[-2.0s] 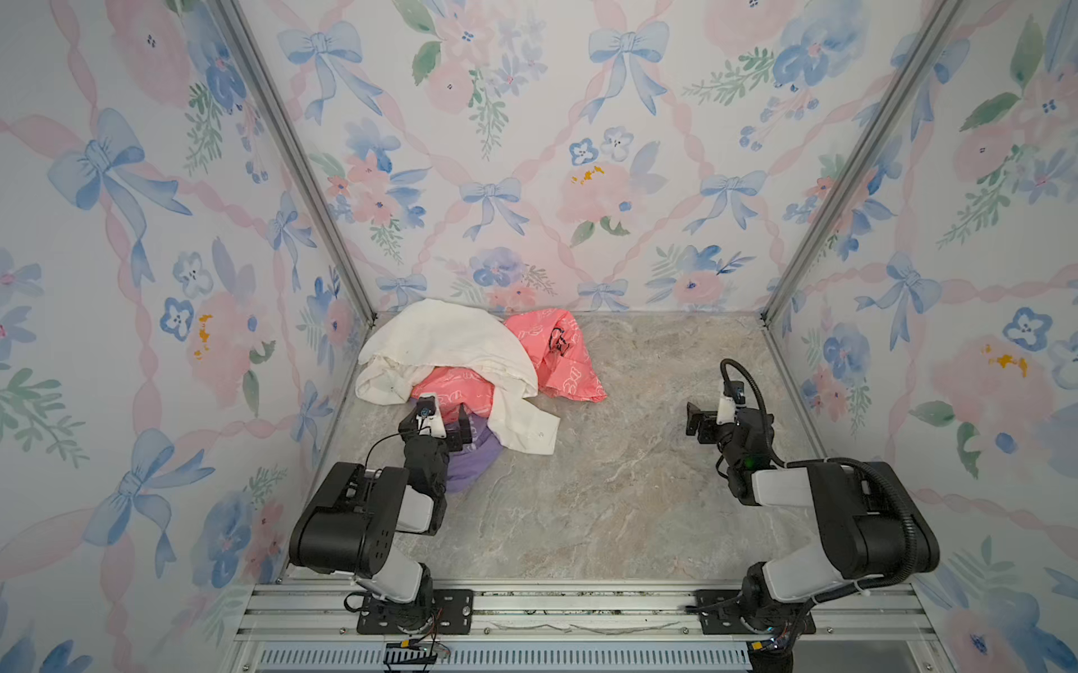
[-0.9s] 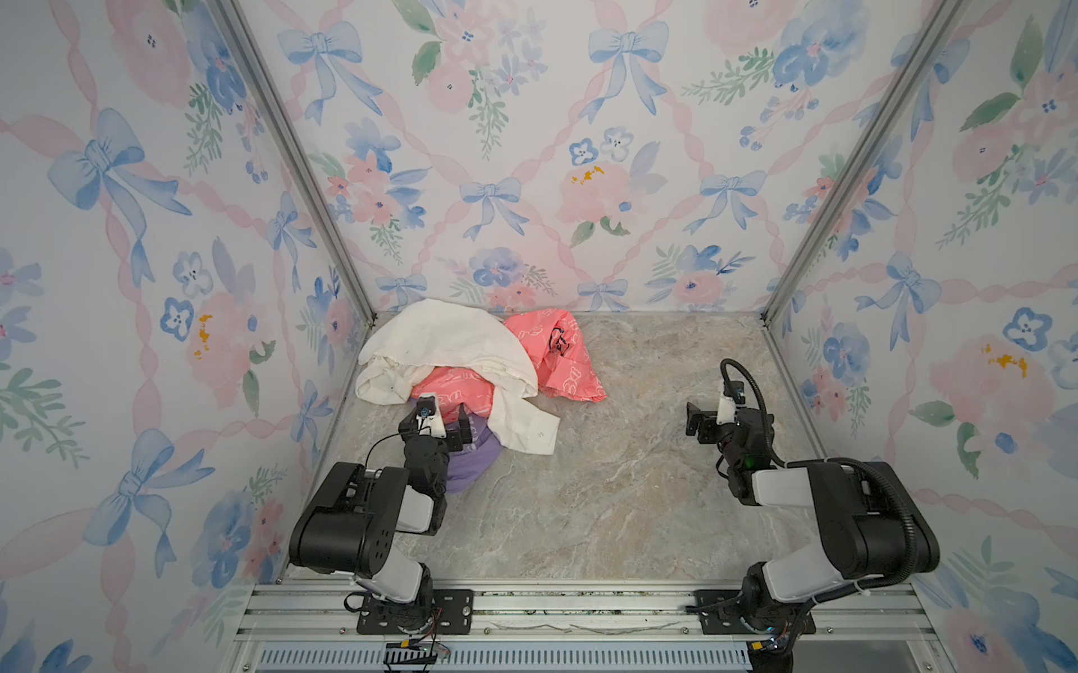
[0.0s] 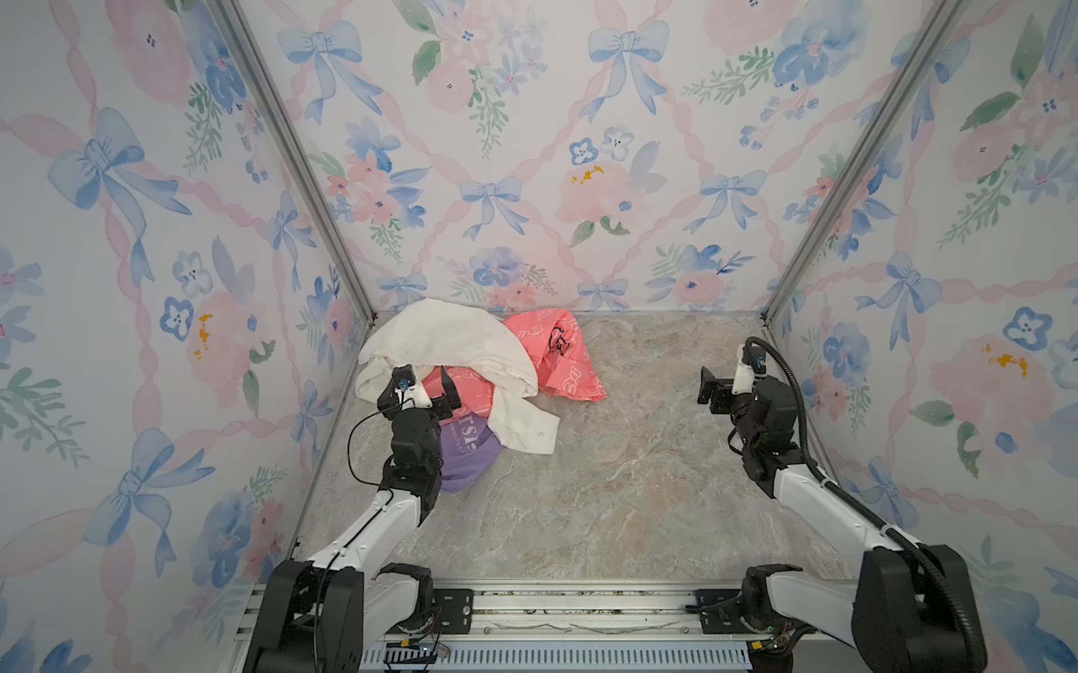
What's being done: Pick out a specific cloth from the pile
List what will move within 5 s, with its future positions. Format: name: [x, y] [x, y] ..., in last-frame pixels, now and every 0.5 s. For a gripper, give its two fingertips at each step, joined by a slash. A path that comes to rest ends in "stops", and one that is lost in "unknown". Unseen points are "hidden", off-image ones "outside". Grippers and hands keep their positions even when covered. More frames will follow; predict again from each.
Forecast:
purple cloth: [455, 449] [455, 449] [455, 449] [455, 449] [455, 449] [453, 444] [440, 409] [438, 464] stops
robot's left gripper: [397, 380]/[443, 369] [401, 406]/[440, 393] [427, 453]/[456, 438] [443, 476]/[453, 470] [444, 458]/[445, 457] [443, 428]/[444, 428] [427, 371]/[428, 370] [404, 300]/[406, 299] [409, 246]/[411, 246] [486, 227]/[488, 227] [519, 275]/[544, 280]
robot's right gripper: [702, 370]/[747, 371] [656, 364]/[701, 350] [642, 402]/[681, 375] [650, 414]/[690, 389] [657, 430]/[696, 402] [657, 432]/[696, 405] [658, 427]/[699, 400] [670, 418]/[715, 396] [676, 423]/[723, 404] [671, 413]/[717, 395] [660, 410]/[704, 392]

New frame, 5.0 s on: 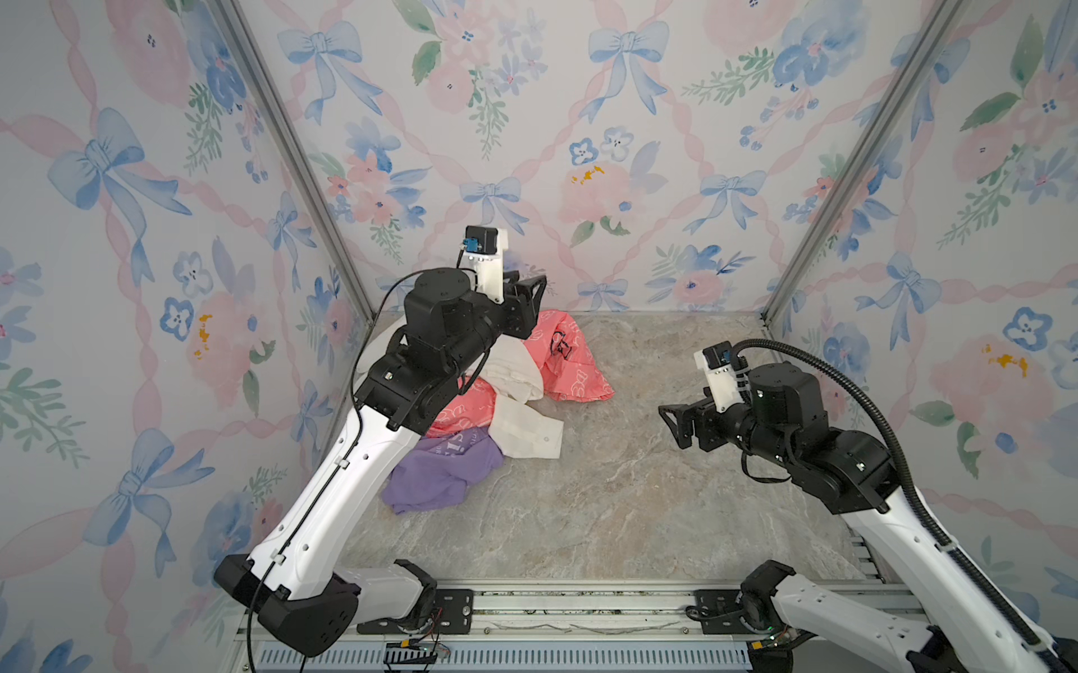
purple cloth: [438, 464] [438, 464] [438, 464] [438, 464] [438, 464] [436, 461] [424, 445] [414, 421] [418, 390] [473, 338] [567, 392]
robot's left gripper: [519, 275]/[544, 280] [442, 399]/[486, 383] [428, 453]/[468, 431] [427, 469]/[459, 449] [438, 462]/[440, 461] [420, 431]/[421, 430] [404, 414]/[405, 413] [387, 337]/[389, 336] [390, 278]/[392, 277] [466, 244]/[467, 243] [589, 307]/[590, 307]

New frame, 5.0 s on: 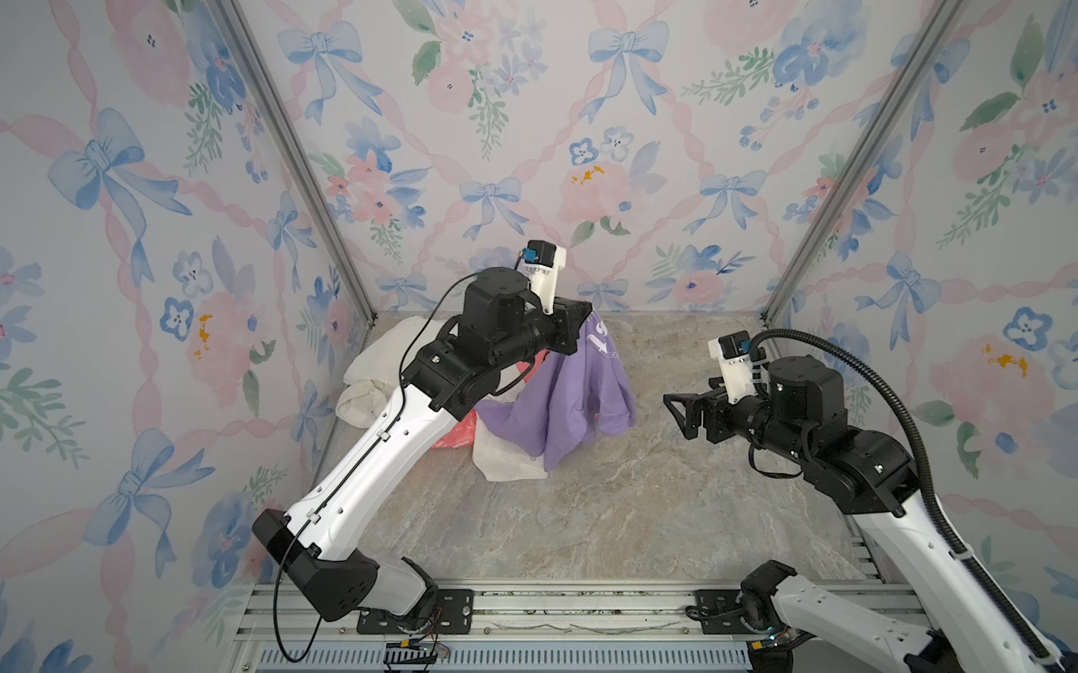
purple cloth: [568, 392] [588, 429] [597, 440] [598, 441] [598, 442] [598, 444] [598, 443] [598, 441] [623, 419] [668, 391] [711, 357]
robot's left gripper: [589, 307]/[590, 307] [627, 353]/[649, 357] [540, 343]/[588, 343] [488, 374]/[533, 367] [484, 373]/[529, 365] stops
robot's right gripper: [666, 397]/[710, 382] [676, 401]/[721, 387] [666, 405]/[707, 396] [610, 432]/[645, 419] [571, 436]/[601, 422] [558, 437]/[582, 426] [557, 438]/[568, 432] [562, 418]/[563, 417] [614, 346]/[615, 346] [717, 288]/[719, 288] [766, 217]/[768, 218]

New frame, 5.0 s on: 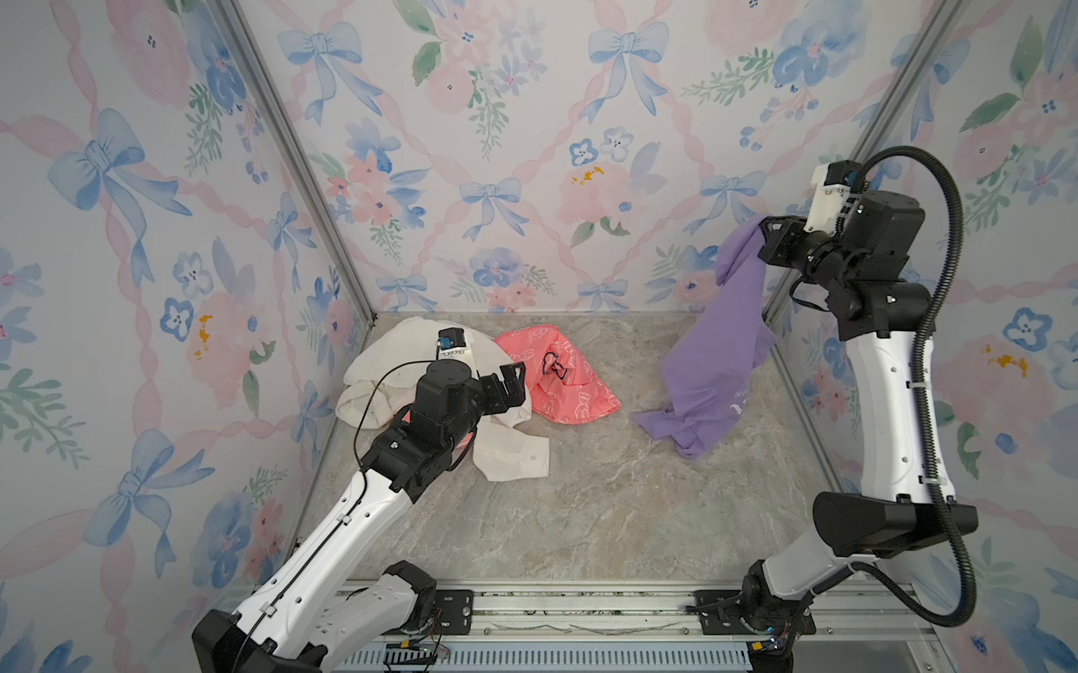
purple cloth: [711, 357] [712, 366] [712, 375] [710, 387] stops
robot's left gripper: [479, 374]/[522, 366] [478, 371]/[522, 362] [479, 368]/[523, 360] [482, 367]/[525, 358] [479, 369]/[522, 360] [463, 376]/[507, 365] [447, 382]/[493, 372] [420, 394]/[467, 385] [391, 411]/[436, 399] [393, 422]/[436, 411] [413, 407]/[455, 401]
robot's right gripper: [765, 220]/[766, 220] [803, 191]/[805, 191] [764, 283]/[765, 283] [750, 358]/[751, 358] [729, 412]/[737, 415] [731, 418]/[752, 429] [757, 377]/[793, 395] [753, 369]/[795, 389] [722, 392]/[765, 404] [719, 407]/[762, 416] [711, 410]/[753, 418]

